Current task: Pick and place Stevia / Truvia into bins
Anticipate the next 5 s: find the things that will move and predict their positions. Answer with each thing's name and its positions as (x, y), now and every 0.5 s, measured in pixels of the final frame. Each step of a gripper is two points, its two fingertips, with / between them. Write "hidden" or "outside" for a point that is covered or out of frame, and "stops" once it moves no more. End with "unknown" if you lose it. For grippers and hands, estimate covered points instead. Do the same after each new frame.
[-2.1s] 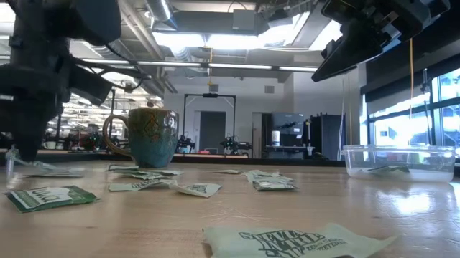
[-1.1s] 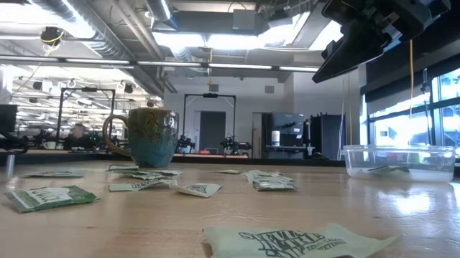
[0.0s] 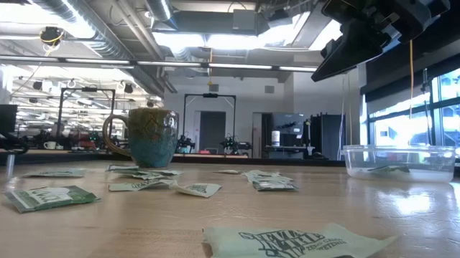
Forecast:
pale green Stevia packet: (54, 173) (54, 173) (54, 173) (52, 173) (50, 172) (55, 161) (22, 109) hidden hidden hidden hidden
robot's left gripper: outside (42, 139)/(43, 139) (61, 152)/(61, 154) (47, 174)/(47, 177) (42, 179)/(41, 182) (42, 178)/(42, 179) (25, 114)/(25, 113) outside outside outside outside
robot's right gripper: (319, 75)/(313, 79) (320, 76)/(314, 80) (321, 77)/(315, 81) (321, 77)/(315, 81) (321, 77)/(315, 81) (321, 77)/(315, 81) (321, 78)/(316, 82) (321, 78)/(316, 82) (317, 72)/(311, 77) (319, 71)/(313, 76) (318, 59)/(305, 66)

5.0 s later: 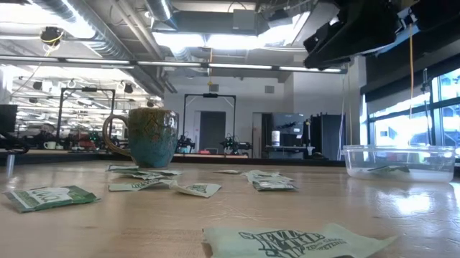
green and white Truvia packet: (275, 186) (275, 186) (276, 185) (291, 171) (325, 135) (360, 99) (386, 122) (401, 148) (400, 159) (396, 168) (396, 168)
robot's left gripper: outside (34, 92)/(35, 90) (48, 103)/(49, 102) (48, 103)/(49, 102) (47, 103)/(48, 102) (47, 103)/(48, 102) (48, 102)/(48, 102) (48, 102)/(49, 102) (52, 101)/(53, 101) (54, 101)/(55, 100) (125, 81)/(125, 78)
robot's right gripper: (318, 59)/(305, 66) (296, 114)/(283, 116) (289, 176)/(274, 172) (290, 189)/(283, 187) (308, 148)/(304, 147) (372, 96)/(369, 97) (392, 124)/(390, 124) (402, 153)/(401, 153) (403, 152)/(398, 152) (319, 78)/(314, 83) (323, 72)/(316, 78)

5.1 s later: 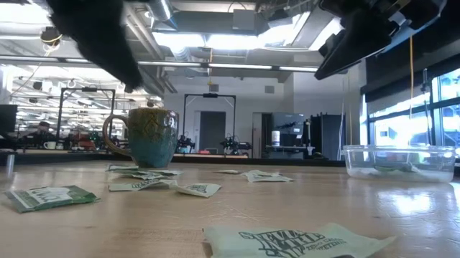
pale green Stevia packet: (142, 185) (142, 185) (142, 185) (145, 180) (144, 181) (134, 150) (124, 118) (116, 93) hidden hidden hidden
robot's left gripper: (142, 87)/(141, 84) (153, 152)/(150, 152) (140, 185)/(134, 188) (131, 190)/(131, 190) (129, 191)/(128, 192) (126, 193)/(123, 194) (120, 182)/(120, 182) (83, 67)/(83, 67) outside outside outside

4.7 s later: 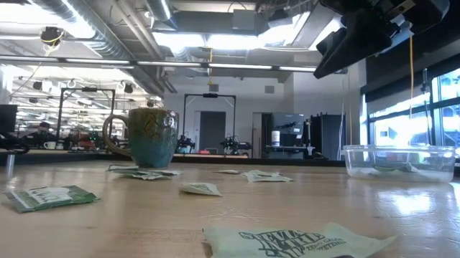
green and white Truvia packet: (51, 198) (51, 198) (51, 198) (51, 198) (51, 198) (50, 198) (50, 196) (104, 156) (229, 73) (303, 26) (312, 17)
robot's left gripper: outside outside outside (83, 61)/(75, 52) (82, 129)/(68, 126) (60, 190)/(41, 194) (43, 199)/(39, 200) (97, 151)/(96, 151) (240, 75)/(240, 75) outside outside
robot's right gripper: (325, 71)/(316, 76) (325, 71)/(316, 76) (324, 70)/(315, 74) (324, 71)/(315, 75) (325, 100)/(316, 102) (319, 100)/(311, 102) (319, 99)/(311, 101) (311, 84)/(301, 86) (327, 28)/(308, 28) (335, 7)/(315, 4) outside

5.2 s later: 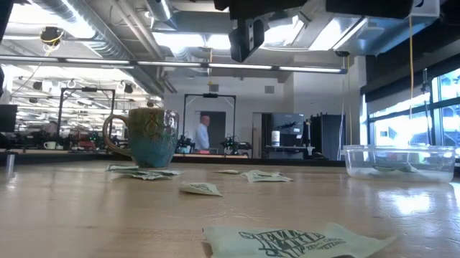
green and white Truvia packet: (311, 17) (320, 21) (328, 24) (351, 76) (375, 129) (382, 141) (388, 163) (389, 168) stops
robot's left gripper: outside outside (279, 58)/(281, 46) (220, 116)/(221, 111) (220, 117)/(222, 111) (216, 115)/(216, 109) (211, 112)/(210, 106) (203, 111)/(201, 105) (192, 113)/(188, 107) (189, 154)/(182, 152) (193, 192)/(187, 195)
robot's right gripper: (329, 5)/(318, 4) (325, 6)/(324, 6) (333, 22)/(331, 22) (358, 99)/(357, 99) (379, 128)/(378, 127) (386, 140)/(386, 139) (388, 141)/(385, 139) (369, 119)/(366, 117) (364, 115)/(361, 113) (359, 114)/(356, 112) (358, 113)/(355, 111)

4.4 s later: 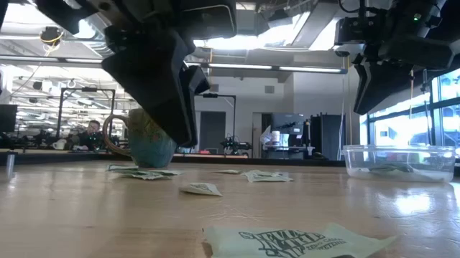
pale green Stevia packet: (201, 189) (202, 188) (202, 186) (169, 113) (58, 29) hidden hidden hidden hidden hidden hidden
robot's left gripper: (193, 145)/(187, 142) (193, 187)/(187, 189) (186, 204)/(184, 206) (177, 127)/(177, 127) outside outside outside outside (70, 48)/(68, 42) (130, 114)/(129, 112) (125, 155)/(124, 158)
robot's right gripper: (360, 114)/(357, 112) (358, 113)/(355, 111) (357, 113)/(354, 111) (357, 113)/(354, 111) (343, 106)/(340, 105) (326, 95)/(323, 94) stops

